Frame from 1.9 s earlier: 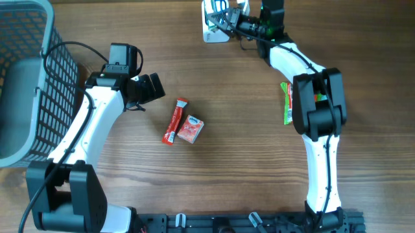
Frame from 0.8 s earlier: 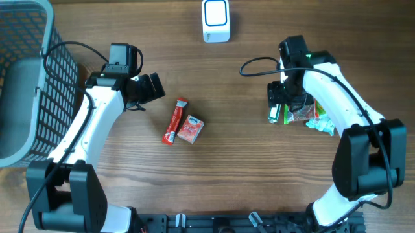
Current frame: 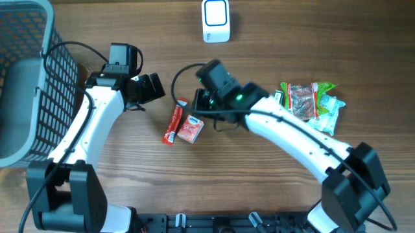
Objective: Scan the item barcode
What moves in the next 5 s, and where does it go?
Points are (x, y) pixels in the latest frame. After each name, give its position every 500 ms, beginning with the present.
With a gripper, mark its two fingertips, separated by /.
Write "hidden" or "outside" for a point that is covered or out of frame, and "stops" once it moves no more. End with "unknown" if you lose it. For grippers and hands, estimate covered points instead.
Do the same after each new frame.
small pink-red packet: (191, 129) (191, 129) (189, 129) (191, 127) (195, 120) (200, 112) (215, 106) (234, 94) (246, 86) (254, 79) (262, 73)
robot's right gripper: (193, 106)/(207, 109) (190, 123)/(198, 125) (194, 128)/(200, 131) (190, 127)/(195, 130) (192, 130)/(193, 130) (195, 122)/(195, 122) (225, 103)/(225, 103) (239, 94)/(239, 95) (254, 88)/(254, 88) (261, 78)/(261, 78) (274, 70)/(274, 70)

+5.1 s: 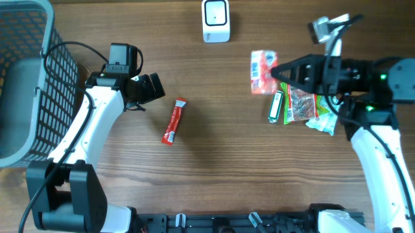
small pink-red packet: (263, 72) (249, 92) (235, 112) (235, 100) (244, 68) (254, 23) hidden (220, 5) hidden (290, 96) (286, 115)
robot's right gripper: (269, 75)/(268, 75) (242, 129)/(241, 129) (243, 133)/(243, 132) (227, 98)/(227, 98) (252, 78)/(252, 78) (256, 8)/(257, 8) outside (222, 7)/(222, 7) (229, 18)/(229, 17) (282, 73)/(282, 73) (254, 90)/(285, 86)

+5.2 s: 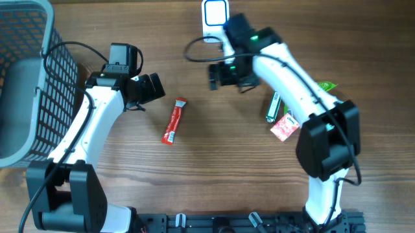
long red stick sachet: (174, 121) (174, 121) (177, 120) (185, 118) (200, 109) (201, 109) (204, 112) (210, 116) (211, 115) (216, 118) (217, 119)
robot's right gripper: (210, 86)/(239, 84) (172, 103)/(183, 105) (164, 117)/(172, 120) (195, 116)/(200, 118) (210, 109)/(212, 110) (197, 86)/(205, 87) (212, 100)/(217, 101) (221, 116)/(223, 117) (201, 137)/(201, 137) (196, 127)/(196, 127) (208, 92)/(212, 92)

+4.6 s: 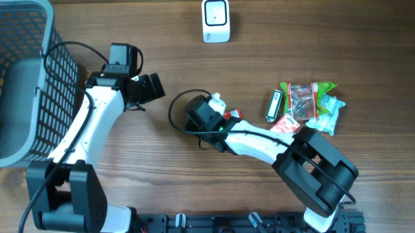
long red stick sachet: (218, 120) (217, 119) (217, 121) (216, 129) stops
robot's right gripper: (192, 123)/(192, 123) (223, 87)/(226, 87) (225, 112)/(230, 113) (227, 131)/(236, 129) (222, 131)/(229, 126) (225, 136)/(231, 132) (220, 138)/(225, 134) (221, 139)/(226, 135) (226, 143)/(233, 136) (221, 144)/(231, 135) (222, 143)/(229, 135)

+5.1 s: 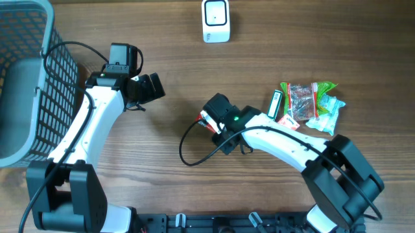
long red stick sachet: (218, 131) (217, 131) (219, 132) (218, 131) (216, 128) (215, 130) (214, 132) (210, 113) (195, 71) (189, 29) (200, 17)
robot's right gripper: (222, 142)/(230, 134) (224, 143)/(231, 136) (227, 143)/(232, 137) (226, 142)/(232, 136) (227, 135)/(228, 135) (231, 146)/(232, 146) (230, 147)/(230, 147) (228, 139)/(228, 139) (204, 81)/(204, 81) (189, 35)/(189, 35) (205, 25)/(205, 25)

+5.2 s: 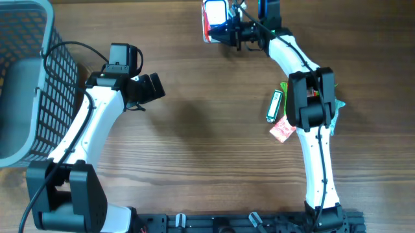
long red stick sachet: (206, 19) (219, 17) (234, 30) (258, 63) (282, 100) stops
robot's right gripper: (209, 34)/(209, 34) (219, 32)/(219, 32) (224, 36)/(224, 36) (283, 79)/(284, 79) (276, 89)/(308, 91) (266, 30)/(295, 36) (262, 9)/(293, 15) outside (393, 76)/outside (368, 132)/(414, 137) (335, 122)/(389, 116)

